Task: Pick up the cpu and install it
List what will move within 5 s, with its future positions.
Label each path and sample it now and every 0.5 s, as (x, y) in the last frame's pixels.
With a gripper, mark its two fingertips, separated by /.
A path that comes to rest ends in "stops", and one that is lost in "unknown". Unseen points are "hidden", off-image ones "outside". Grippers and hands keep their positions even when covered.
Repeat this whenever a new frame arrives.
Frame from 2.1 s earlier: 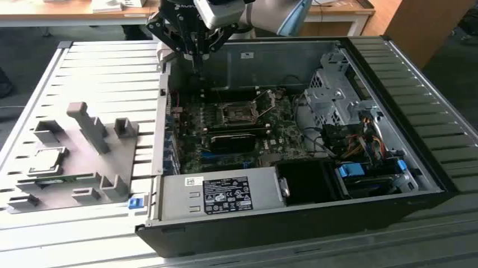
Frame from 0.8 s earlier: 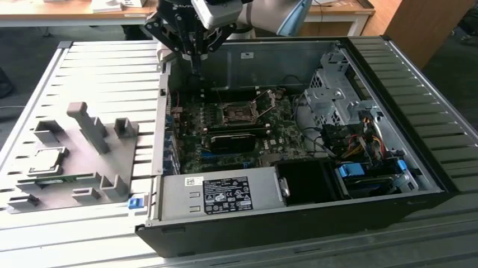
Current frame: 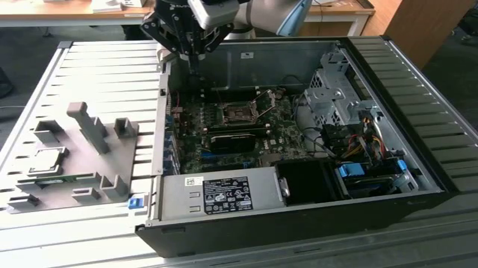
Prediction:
gripper: (197, 80)/(196, 80) (195, 80)/(195, 80) (194, 80)/(194, 80) (192, 80)/(192, 80) (189, 80)/(189, 80) (187, 81)/(186, 81) (184, 81)/(183, 81) (181, 81)/(180, 81) (177, 81)/(177, 81) (174, 82)/(173, 82) (170, 82)/(170, 82)

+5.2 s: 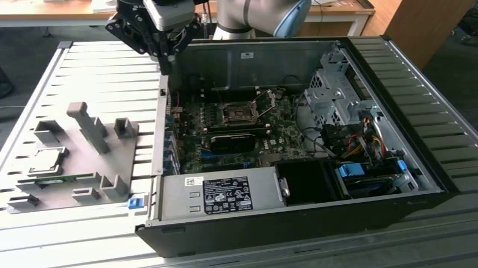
gripper: (169, 82)/(168, 82) (165, 82)/(165, 82) (162, 83)/(162, 83) (159, 83)/(159, 83) (156, 83)/(156, 83) (153, 83)/(152, 83) (150, 84)/(149, 84) (147, 84)/(146, 84) (143, 84)/(143, 84) (140, 85)/(140, 85) (138, 85)/(137, 85)

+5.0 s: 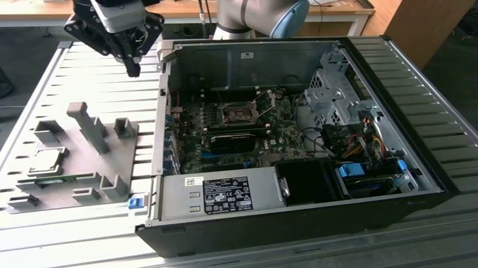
gripper: (138, 85)/(137, 85) (134, 85)/(133, 85) (130, 85)/(130, 85) (127, 86)/(126, 86) (123, 86)/(123, 86) (120, 86)/(120, 86) (117, 87)/(116, 87) (114, 87)/(113, 87) (110, 87)/(110, 87) (107, 87)/(107, 87) (104, 88)/(103, 88)

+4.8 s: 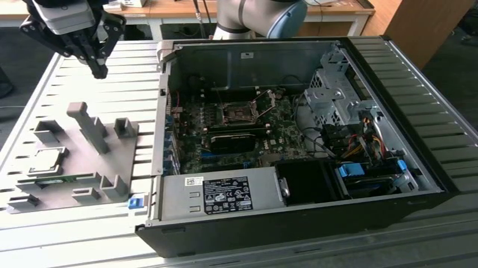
gripper: (105, 88)/(105, 88) (102, 88)/(101, 88) (98, 88)/(98, 88) (95, 89)/(94, 89) (91, 89)/(91, 89) (88, 89)/(88, 89) (85, 89)/(85, 89) (82, 90)/(81, 90) (78, 90)/(78, 90) (75, 90)/(74, 90) (71, 91)/(71, 91)

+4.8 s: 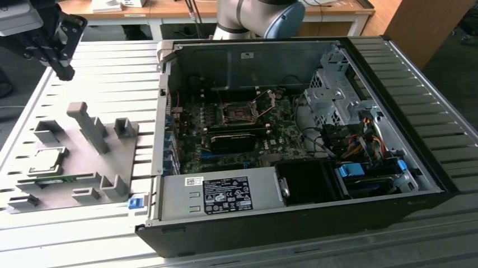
gripper: (73, 91)/(72, 91) (69, 91)/(68, 91) (64, 91)/(63, 91) (58, 92)/(58, 92) (53, 92)/(53, 92) (48, 93)/(47, 93) (43, 93)/(42, 93) (39, 94)/(39, 94) (35, 94)/(34, 94) (30, 94)/(30, 94) (24, 95)/(24, 95)

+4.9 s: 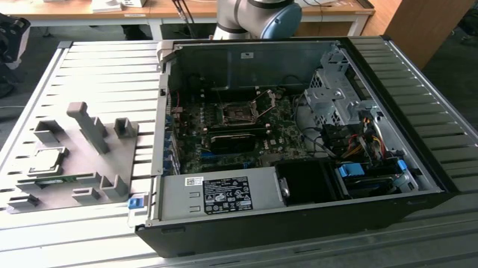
gripper: (26, 95)/(25, 95) (17, 96)/(17, 96) (9, 98)/(9, 98) (5, 100)/(4, 100) (2, 101)/(2, 101) (1, 102)/(1, 102) (2, 104)/(2, 104) (5, 108)/(5, 108) (6, 111)/(6, 111) (8, 114)/(8, 114) (11, 116)/(11, 116)

